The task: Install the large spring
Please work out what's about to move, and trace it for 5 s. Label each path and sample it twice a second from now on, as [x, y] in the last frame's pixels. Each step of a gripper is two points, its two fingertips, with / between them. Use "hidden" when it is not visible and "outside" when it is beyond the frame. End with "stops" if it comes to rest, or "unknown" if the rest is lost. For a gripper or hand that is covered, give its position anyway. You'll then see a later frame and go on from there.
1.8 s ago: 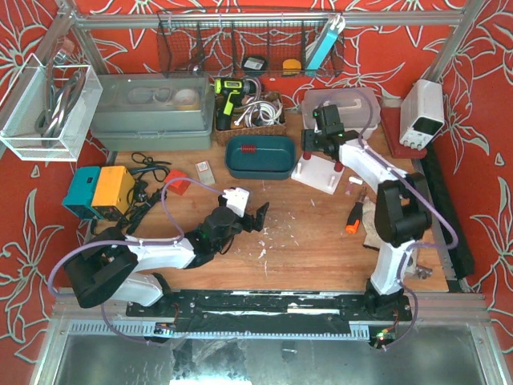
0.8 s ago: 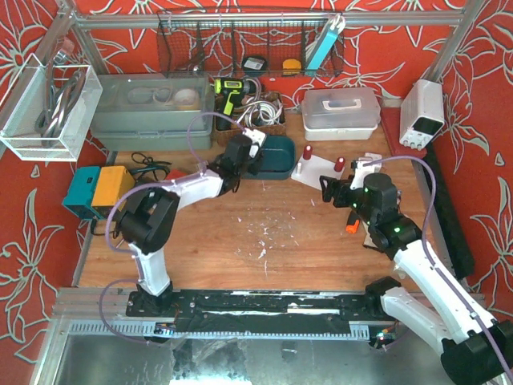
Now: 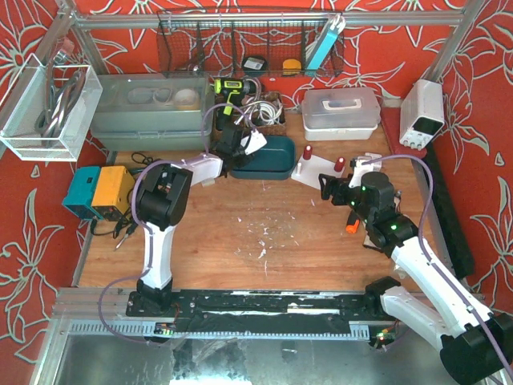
left gripper: [243, 148]/[251, 159] [243, 148]/[250, 159] [243, 147]/[250, 158] [245, 147]/[251, 157] [245, 147]/[251, 157] [244, 151]/[248, 159] [248, 152]/[255, 160] [256, 179]/[263, 188] [262, 204]/[270, 213] [264, 211]/[271, 220] [264, 210]/[272, 219]
right gripper: [320, 175]/[324, 198] [321, 174]/[325, 197] [321, 174]/[325, 197] [321, 174]/[325, 197] [321, 174]/[325, 197] [321, 174]/[324, 197] [321, 174]/[324, 197] [300, 183]/[310, 202] [279, 192]/[295, 207] [265, 203]/[278, 215] [262, 206]/[277, 218]

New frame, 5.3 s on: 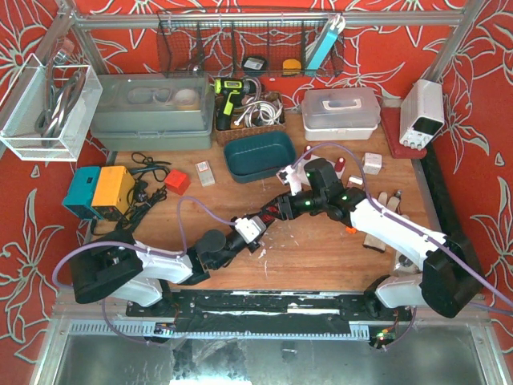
large red spring: [270, 213] [272, 213] [272, 213] [307, 188] hidden hidden hidden [332, 180] hidden [332, 180] [332, 180]
left gripper: [265, 210]/[273, 219] [265, 210]/[273, 220] [262, 206]/[273, 221] [257, 191]/[284, 213] [246, 189]/[276, 203] [247, 189]/[277, 203] [248, 189]/[277, 204] [247, 189]/[277, 203] [242, 178]/[271, 189] [240, 143]/[259, 151] [254, 134]/[268, 143]
right gripper: [262, 208]/[277, 219] [267, 211]/[274, 221] [267, 210]/[273, 220] [305, 186]/[310, 197] [326, 174]/[328, 186] [325, 172]/[327, 184] [324, 171]/[327, 184] [324, 170]/[327, 183] [319, 171]/[323, 188] [313, 182]/[320, 201] [314, 183]/[320, 203]

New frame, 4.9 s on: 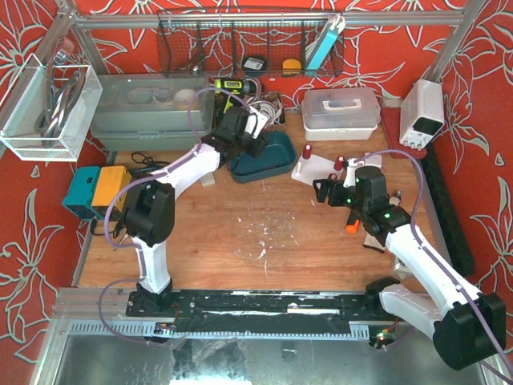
left gripper: [253, 133]/[267, 143] [260, 136]/[272, 146] [262, 138]/[273, 149] [254, 134]/[265, 143] [254, 140]/[266, 150] [256, 146]/[268, 157] [250, 155]/[260, 165] [242, 157]/[251, 167] [256, 154]/[266, 164] [259, 161]/[268, 171] [259, 161]/[269, 172]
right gripper: [313, 182]/[320, 201] [317, 191]/[323, 210] [320, 188]/[327, 209] [324, 187]/[332, 210] [324, 196]/[332, 218] [332, 204]/[339, 223] [335, 206]/[342, 225] [332, 202]/[338, 221] [331, 197]/[337, 215] stops

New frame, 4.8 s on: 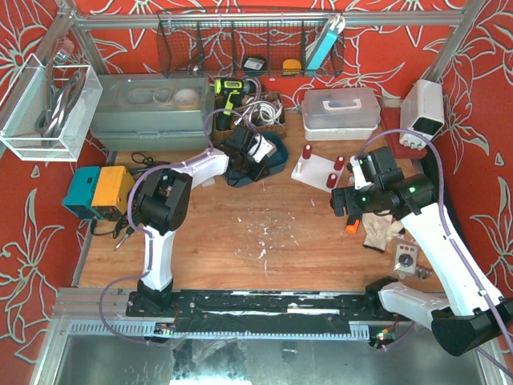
left gripper: [259, 162]/[269, 172] [260, 160]/[270, 170] [261, 146]/[273, 155] [253, 145]/[264, 156] [257, 155]/[265, 166] [256, 163]/[261, 173] [259, 162]/[263, 172] [262, 161]/[266, 170] [261, 161]/[265, 170] [259, 161]/[263, 171] [264, 158]/[268, 166]

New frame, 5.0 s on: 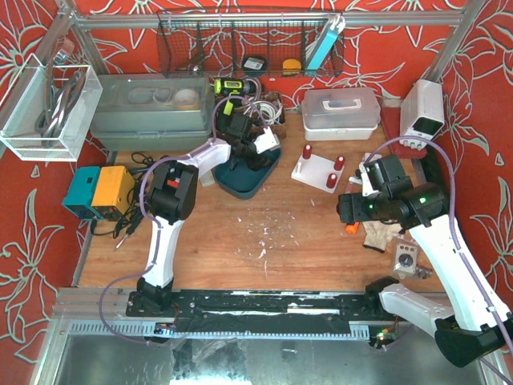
large red spring: hidden [265, 165] [263, 169] [260, 146] [279, 159] [298, 172] [298, 169] [297, 160] [302, 156] hidden hidden
left gripper: [265, 158]/[269, 166] [264, 161]/[268, 169] [260, 165]/[264, 174] [255, 143]/[261, 151] [274, 156]/[281, 166] [293, 170]/[300, 181] [293, 166]/[300, 176] [283, 161]/[301, 184] [259, 171]/[271, 188] [245, 172]/[253, 186] [238, 172]/[245, 184]
right gripper: [337, 203]/[342, 222] [337, 201]/[341, 220] [336, 197]/[341, 217] [322, 182]/[331, 197] [305, 168]/[317, 182] [292, 162]/[308, 175] [292, 161]/[303, 173] [294, 152]/[304, 164] [299, 148]/[304, 161] [296, 151]/[300, 163] [294, 155]/[298, 168]

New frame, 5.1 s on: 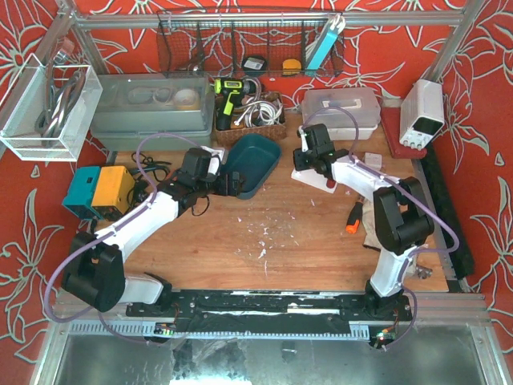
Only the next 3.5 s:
left gripper: [238, 172]/[244, 184] [236, 176]/[243, 188] [232, 172]/[239, 186] [198, 170]/[221, 177] [172, 179]/[205, 184] [166, 184]/[199, 186] [162, 186]/[196, 188] [161, 184]/[196, 186]
right gripper: [294, 156]/[297, 169] [295, 161]/[298, 174] [301, 152]/[305, 170] [329, 186]/[340, 205] [339, 199]/[381, 190] [345, 189]/[384, 185] [348, 185]/[386, 183] [348, 185]/[386, 183]

